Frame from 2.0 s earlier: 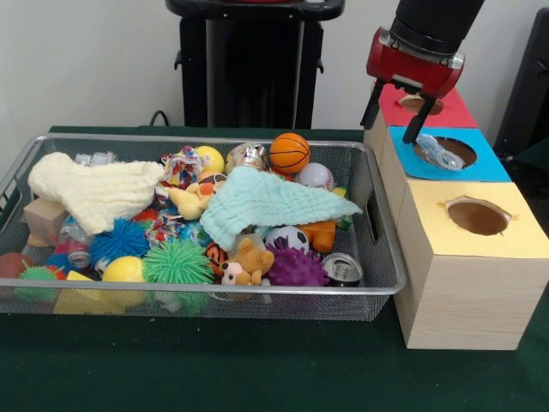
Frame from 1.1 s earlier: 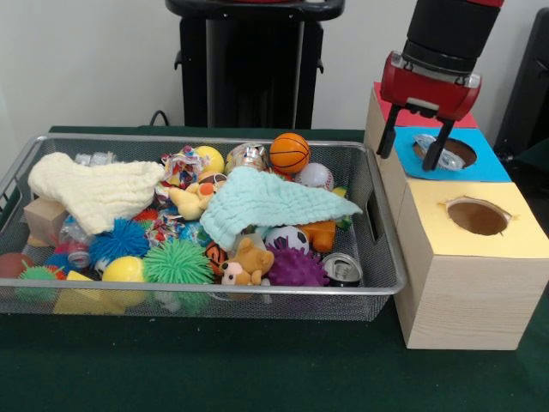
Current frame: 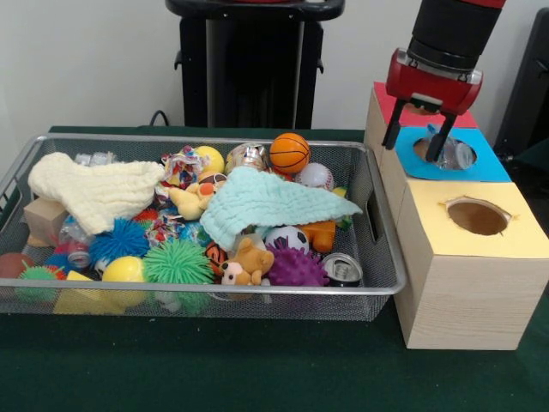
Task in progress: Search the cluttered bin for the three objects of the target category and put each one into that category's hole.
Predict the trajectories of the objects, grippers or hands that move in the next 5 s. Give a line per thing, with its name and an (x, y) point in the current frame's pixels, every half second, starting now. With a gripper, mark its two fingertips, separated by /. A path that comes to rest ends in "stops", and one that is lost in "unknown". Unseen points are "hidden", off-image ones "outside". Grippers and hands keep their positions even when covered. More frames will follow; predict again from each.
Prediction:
gripper: (418, 157)/(387, 148) (448, 141)/(418, 133) (447, 138)/(417, 130) (396, 135)/(365, 125) (307, 128)/(276, 116) (233, 138)/(205, 126) (171, 159)/(146, 149) (182, 179)/(154, 172) (168, 203)/(139, 199) (135, 217)/(104, 216) (119, 234)/(86, 235)

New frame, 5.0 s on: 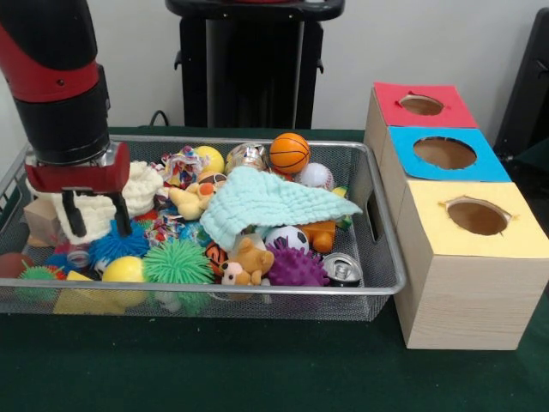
gripper: (117, 236)/(84, 237) (94, 239)/(58, 239) (67, 237)/(31, 237) (51, 246)/(17, 245) (60, 257)/(27, 257) (82, 257)/(48, 258) (83, 254)/(47, 254) (96, 255)/(62, 256) (95, 252)/(62, 253) (89, 250)/(56, 251) (93, 252)/(60, 253)

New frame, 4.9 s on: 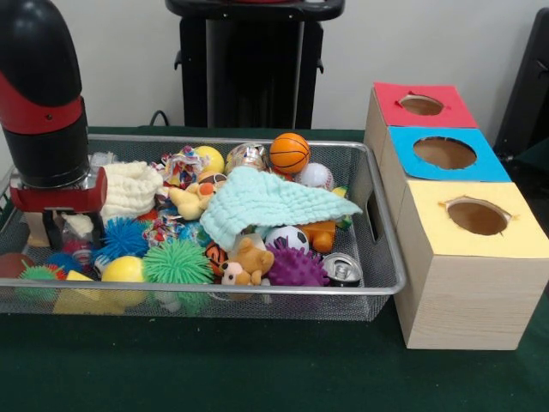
plastic bottle with blue label: (77, 239) (77, 240) (77, 241) (75, 240) (73, 224) (75, 189) (85, 144) (106, 100) (120, 96) (102, 149) (70, 209)
cream cloth: (99, 191) (99, 191) (99, 192) (99, 192) (98, 188) (99, 173) (108, 144) (128, 111) (140, 108) (140, 141) (137, 173)
multicolored spiky caterpillar toy: (53, 269) (53, 269) (53, 269) (53, 269) (52, 265) (57, 243) (70, 209) (96, 172) (112, 167) (89, 209) (51, 256)
blue spiky toy with eyes: (118, 245) (118, 245) (118, 245) (118, 245) (113, 245) (108, 241) (117, 225) (137, 197) (142, 189) (127, 216) (102, 240)
gripper: (92, 252)/(59, 252) (91, 256)/(59, 256) (87, 257)/(67, 258) (86, 258)/(66, 259) (78, 248)/(57, 248) (78, 214)/(56, 214) (88, 162)/(64, 161) (112, 115)/(87, 114) (126, 116)/(103, 115) (123, 135)/(98, 134) (123, 133)/(87, 132)

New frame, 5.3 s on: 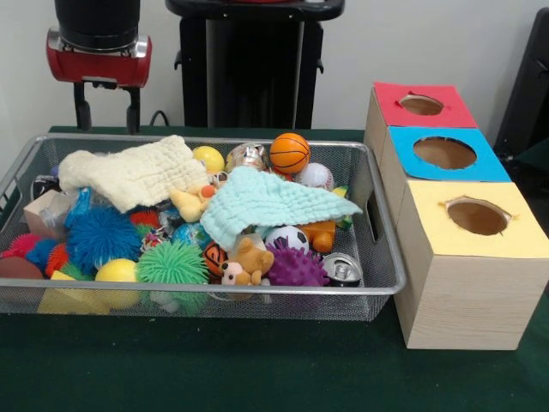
plastic bottle with blue label: (69, 210) (69, 210) (69, 212) (68, 213) (59, 209) (53, 208) (49, 210) (45, 211) (54, 210) (94, 199) (123, 197)
cream cloth: (136, 173) (136, 173) (136, 174) (134, 175) (128, 174) (122, 174) (119, 176) (111, 179) (117, 178) (136, 171) (143, 172)
gripper: (122, 134)/(86, 132) (104, 157)/(68, 155) (87, 192)/(53, 191) (87, 206)/(54, 205) (70, 205)/(38, 202) (60, 204)/(28, 201) (54, 222)/(28, 219) (47, 225)/(23, 222) (52, 225)/(28, 222) (103, 208)/(77, 206) (139, 187)/(112, 185)

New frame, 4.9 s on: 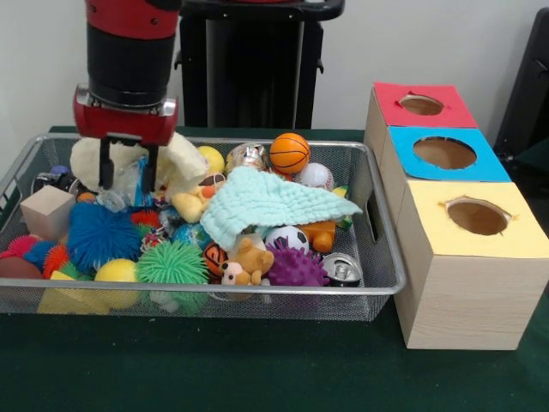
plastic bottle with blue label: (128, 184) (105, 249) (96, 259) stops
cream cloth: (142, 165) (144, 200) (146, 203) stops
gripper: (136, 192)/(108, 190) (118, 153)/(117, 153) (45, 75)/(45, 75) outside outside outside (35, 164)/(35, 164) (56, 193)/(56, 193) (96, 205)/(75, 201) (115, 211)/(84, 206) (118, 218)/(86, 214)

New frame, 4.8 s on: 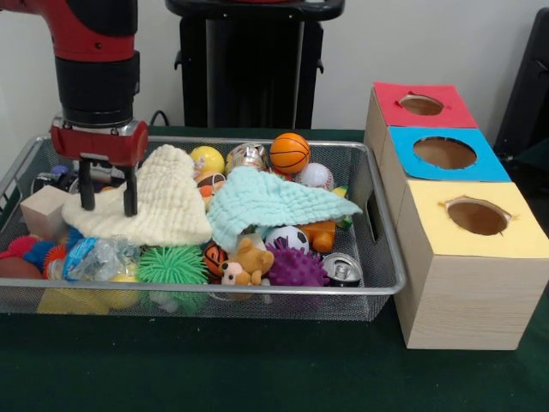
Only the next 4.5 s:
plastic bottle with blue label: (96, 259) (96, 259) (96, 259) (96, 259) (96, 259) (96, 259) (97, 258) (99, 255) (124, 242) (146, 257)
gripper: (121, 216)/(89, 212) (115, 219)/(81, 216) (94, 218)/(57, 213) (73, 224)/(35, 219) (89, 239)/(52, 234) (88, 256)/(52, 251) (78, 269)/(45, 264) (91, 272)/(58, 267) (131, 265)/(97, 262) (193, 259)/(159, 257)

